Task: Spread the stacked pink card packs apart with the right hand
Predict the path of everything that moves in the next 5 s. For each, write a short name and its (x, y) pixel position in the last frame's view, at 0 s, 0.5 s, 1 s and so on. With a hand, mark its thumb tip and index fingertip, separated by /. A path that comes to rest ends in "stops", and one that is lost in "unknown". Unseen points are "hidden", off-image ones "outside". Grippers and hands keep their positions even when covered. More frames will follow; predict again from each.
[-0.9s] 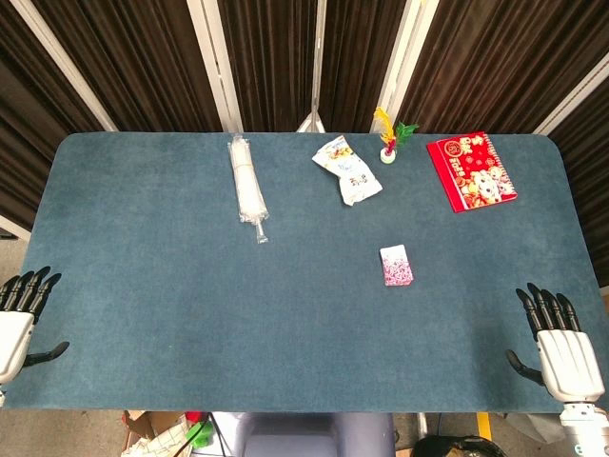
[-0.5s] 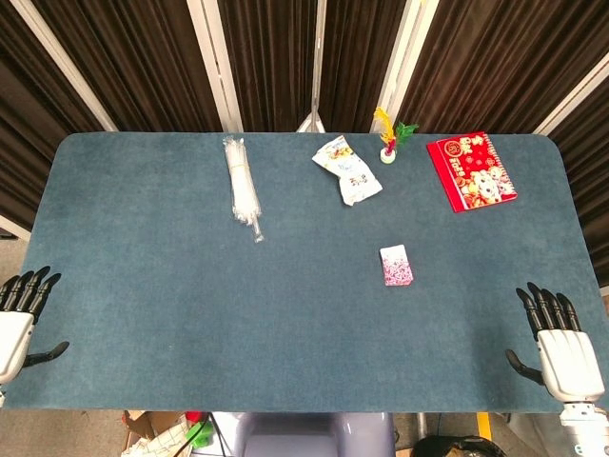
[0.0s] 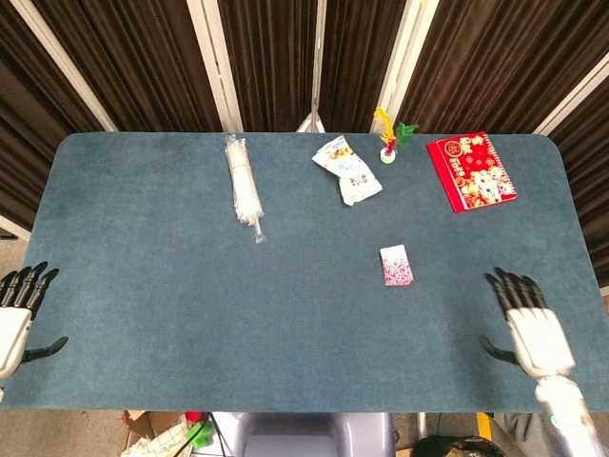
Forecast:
pink card pack: (396, 265) (396, 265) (396, 265) (396, 265) (395, 265) (396, 265) (397, 263) (422, 264) (428, 268) stops
pink card pack: (396, 266) (396, 266) (396, 266) (396, 266) (395, 266) (396, 266) (397, 264) (422, 265) (428, 269) stops
right robot hand: (481, 338)/(486, 274) (415, 303)/(408, 244) (384, 293)/(374, 239) (389, 292)/(380, 240) (392, 288)/(384, 240) (392, 287)/(386, 243) (394, 285)/(388, 241) (420, 287)/(416, 242) (425, 290)/(421, 246) (427, 290)/(424, 243) (427, 290)/(427, 247)

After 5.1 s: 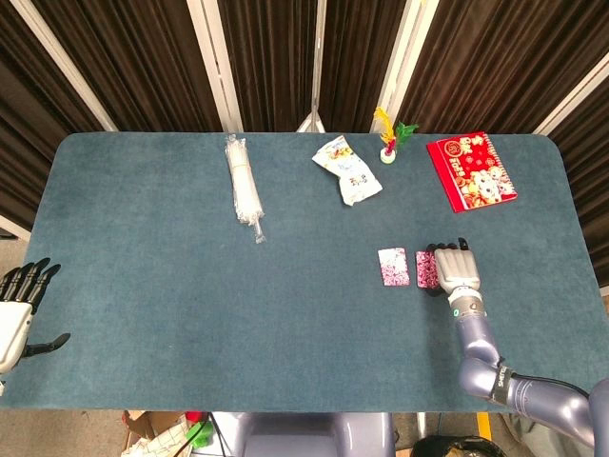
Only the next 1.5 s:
pink card pack: (430, 268) (404, 261) (369, 266) (362, 269)
right robot hand: (427, 290)/(427, 248) (406, 283)/(402, 239) (372, 288)/(366, 244) (365, 291)/(359, 247)

